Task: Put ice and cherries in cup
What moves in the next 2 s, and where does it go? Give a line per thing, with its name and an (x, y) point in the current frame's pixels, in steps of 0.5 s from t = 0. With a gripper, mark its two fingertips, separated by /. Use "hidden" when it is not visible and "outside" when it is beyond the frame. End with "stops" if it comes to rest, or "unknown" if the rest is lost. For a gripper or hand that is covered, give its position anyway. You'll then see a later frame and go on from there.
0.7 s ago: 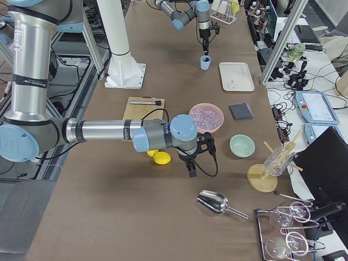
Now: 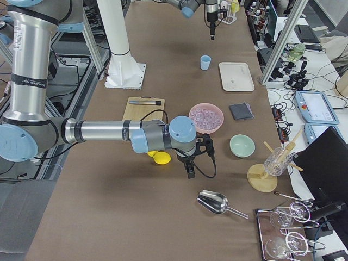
robot's left gripper: (213, 35)/(212, 40) (218, 5)/(216, 9) outside outside outside

